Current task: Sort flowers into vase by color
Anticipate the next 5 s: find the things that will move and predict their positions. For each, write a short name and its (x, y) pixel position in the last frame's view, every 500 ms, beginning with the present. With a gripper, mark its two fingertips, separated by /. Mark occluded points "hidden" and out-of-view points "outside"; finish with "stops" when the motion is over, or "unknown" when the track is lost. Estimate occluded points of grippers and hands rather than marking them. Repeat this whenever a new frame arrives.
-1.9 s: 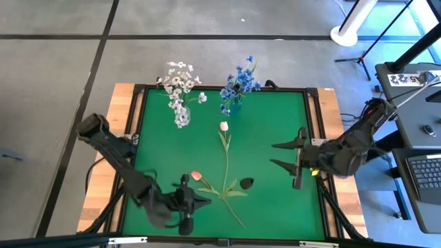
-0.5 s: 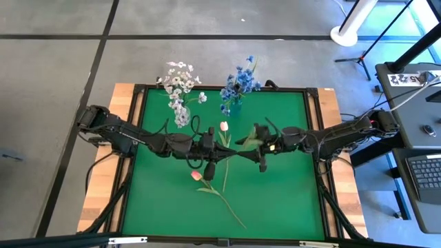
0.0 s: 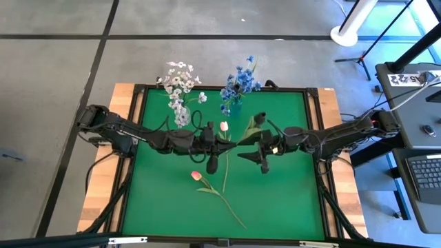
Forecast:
black tulip: (243, 138) (246, 139) (250, 138) (265, 120) (270, 109) (269, 106) (266, 103) (260, 97) (258, 94) (263, 98) (263, 118)
robot's left gripper: (235, 146)/(235, 146) (234, 150)/(234, 150) (233, 148)/(233, 148) (231, 149)/(231, 149) (235, 135)/(237, 141) (229, 115)/(236, 122) (228, 106)/(236, 112) (229, 103)/(237, 109) (230, 104)/(238, 111) (232, 116)/(239, 124) (244, 132)/(248, 142)
robot's right gripper: (237, 154)/(236, 144) (239, 147)/(239, 138) (240, 142)/(240, 142) (260, 121)/(260, 120) (265, 107)/(265, 106) (265, 105)/(265, 105) (262, 102)/(262, 102) (257, 94)/(257, 94) (251, 94)/(251, 94) (264, 93)/(264, 93) (260, 125)/(260, 125)

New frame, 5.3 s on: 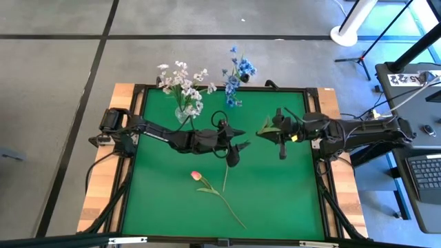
black tulip: (263, 130) (256, 135) (254, 137) (253, 137) (251, 137) (236, 116) (224, 113) stops
robot's left gripper: (245, 134)/(249, 144) (247, 135)/(250, 143) (247, 136)/(250, 144) (247, 138)/(248, 143) (247, 140)/(247, 140) (232, 125)/(232, 125) (224, 121)/(224, 121) stops
robot's right gripper: (257, 134)/(257, 134) (250, 139)/(250, 139) (249, 143)/(249, 143) (249, 143)/(249, 143) (249, 144)/(248, 139) (259, 131)/(262, 117) (245, 108)/(251, 98) (234, 103)/(238, 94) (229, 97)/(237, 85) (226, 100)/(232, 91) (226, 103)/(229, 96)

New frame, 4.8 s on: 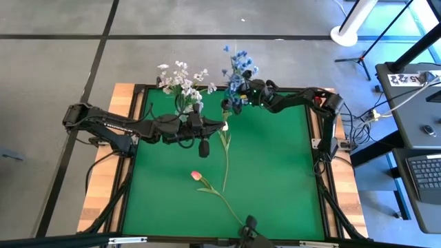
black tulip: (225, 117) (223, 110) (218, 101) (218, 102) (215, 103) (216, 102) (215, 100) (217, 102) (215, 103) (216, 105) (225, 109)
blue vase with blue flowers: (236, 82) (232, 92) (234, 108) (236, 112) (236, 111) (236, 110) (236, 109) (236, 108) (234, 106) (234, 104) (236, 103)
robot's left gripper: (224, 124)/(224, 124) (222, 116)/(222, 116) (221, 105)/(221, 105) (221, 104)/(221, 104) (219, 110)/(219, 110) (220, 107)/(220, 107) (220, 106)/(220, 106) (222, 109)/(222, 109) (220, 108)/(220, 108) (225, 111)/(225, 111) (227, 114)/(227, 114)
robot's right gripper: (226, 100)/(230, 93) (225, 112)/(228, 104) (225, 122)/(227, 112) (225, 132)/(225, 122) (225, 131)/(226, 121) (225, 132)/(225, 122) (225, 132)/(225, 122) (225, 132)/(225, 122) (226, 128)/(226, 118) stops

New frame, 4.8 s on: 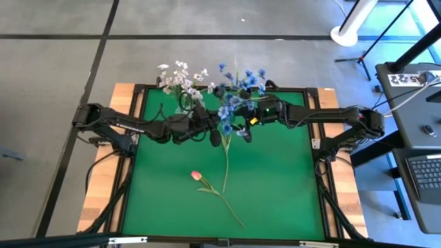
black tulip: (222, 105) (230, 114) (237, 98) (239, 89) (231, 93) (230, 94) (230, 94) (231, 95) (232, 103) (230, 129) (227, 153)
blue vase with blue flowers: (236, 103) (238, 102) (246, 89) (249, 81) (241, 86) (239, 88) (239, 88) (240, 91) (236, 106) (236, 133) (235, 156)
robot's left gripper: (227, 113)/(227, 113) (225, 119)/(227, 124) (209, 114)/(217, 124) (216, 132)/(219, 139) (217, 137)/(218, 140) (212, 133)/(213, 135) (212, 133)/(213, 135) (211, 138)/(212, 139) (202, 142)/(203, 144) (197, 145)/(197, 147) (195, 148)/(195, 150)
robot's right gripper: (226, 127)/(226, 116) (226, 125)/(227, 115) (230, 114)/(233, 104) (237, 104)/(241, 97) (231, 109)/(236, 102) (230, 111)/(235, 103) (234, 114)/(240, 104) (245, 127)/(251, 117) (239, 139)/(249, 129) (242, 111)/(253, 105) (239, 129)/(241, 114)

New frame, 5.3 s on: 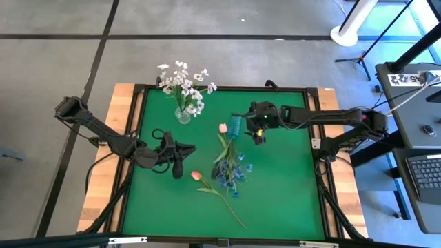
black tulip: (224, 153) (223, 153) (223, 153) (213, 149) (209, 148) (208, 144) (206, 134) (208, 130) (217, 116) (236, 87) (241, 81)
blue vase with blue flowers: (232, 156) (231, 156) (229, 156) (219, 154) (213, 152) (211, 147) (208, 138) (208, 136) (217, 123) (238, 91) (242, 84)
pale pink tulip: (226, 153) (226, 153) (225, 153) (221, 151) (217, 149) (213, 148) (203, 148) stops
robot's left gripper: (195, 147)/(196, 149) (195, 146)/(196, 148) (196, 146)/(196, 147) (195, 148)/(196, 150) (195, 150)/(196, 152) (195, 152)/(195, 154) (194, 154)/(195, 156) (187, 153)/(187, 156) (181, 154)/(181, 156) (181, 151)/(182, 154) (183, 151)/(183, 153)
robot's right gripper: (244, 133)/(242, 117) (244, 134)/(237, 123) (239, 133)/(231, 126) (238, 134)/(233, 128) (241, 137)/(234, 129) (240, 137)/(235, 129) (237, 135)/(234, 125) (239, 140)/(238, 129) (236, 141)/(236, 130) (242, 117)/(247, 108) (237, 115)/(242, 108)

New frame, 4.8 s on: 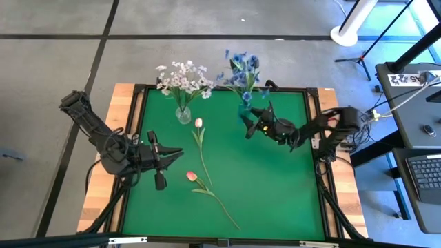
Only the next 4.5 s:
black tulip: (240, 81) (243, 80) (240, 81) (230, 84) (229, 90) stops
blue vase with blue flowers: (243, 84) (241, 84) (234, 85) (223, 88) (222, 93) (223, 95) (226, 95) stops
robot's right gripper: (240, 114)/(246, 108) (237, 114)/(243, 106) (231, 111)/(238, 105) (225, 111)/(232, 105) (223, 120)/(229, 113) (225, 122)/(232, 115) (228, 125)/(237, 117) (230, 120)/(238, 113) (240, 122)/(249, 114) (241, 138)/(248, 128)

